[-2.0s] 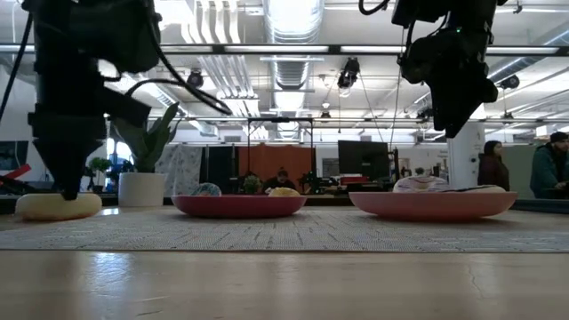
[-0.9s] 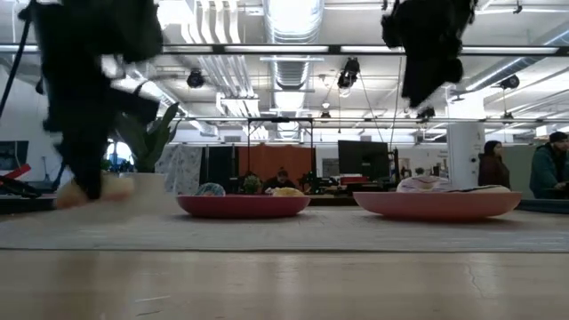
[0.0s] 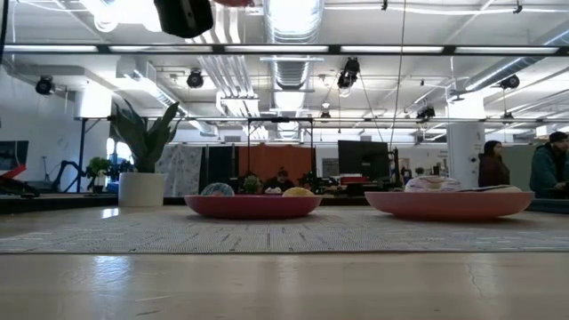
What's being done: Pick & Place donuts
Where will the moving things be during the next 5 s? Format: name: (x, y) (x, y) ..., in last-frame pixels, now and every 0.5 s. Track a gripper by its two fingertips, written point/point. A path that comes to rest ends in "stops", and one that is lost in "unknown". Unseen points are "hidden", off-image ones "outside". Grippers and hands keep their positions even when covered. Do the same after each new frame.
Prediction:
pink frosted donut: (233, 1) (254, 2) (272, 11) (290, 21) (339, 78) (402, 163) (414, 181) (417, 185) stops
robot's left gripper: outside outside outside outside (248, 42)/(251, 20) (208, 45)/(212, 27) (203, 52)/(208, 36) (202, 54)/(207, 38) (196, 60)/(201, 45) (183, 30)/(186, 17) (190, 8)/outside
robot's right gripper: outside outside outside outside (344, 74)/(345, 75) (402, 155)/(402, 157) (415, 181)/(420, 184) (403, 176)/(407, 179) (396, 175)/(396, 173) (402, 101)/(402, 105) (422, 17)/(419, 36)

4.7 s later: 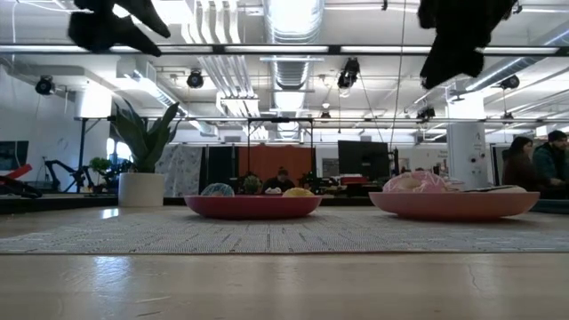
robot's left gripper: (160, 49)/(167, 35) (189, 2)/outside (153, 59)/(143, 39) (133, 100)/(124, 83) (132, 104)/(123, 87) (133, 74)/(123, 55) (140, 81)/(131, 63) (139, 85)/(131, 68) (139, 86)/(131, 68) (141, 90)/(134, 73) (142, 88)/(132, 82)
robot's right gripper: (422, 82)/(424, 91) (424, 22)/(418, 43) (432, 64)/(428, 84) (441, 109)/(439, 127) (454, 136)/(452, 153) (451, 85)/(445, 105) (457, 54)/(448, 75) stops

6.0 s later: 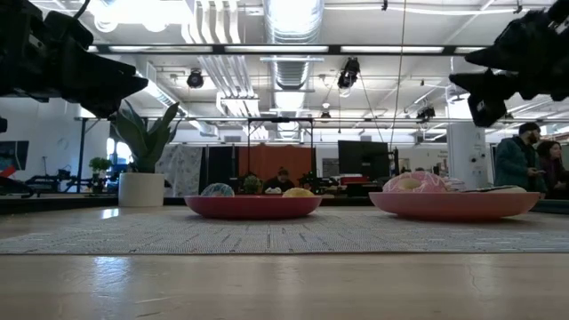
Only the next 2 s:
robot's right gripper: (464, 62)/(451, 79) (465, 56)/(450, 64) stops

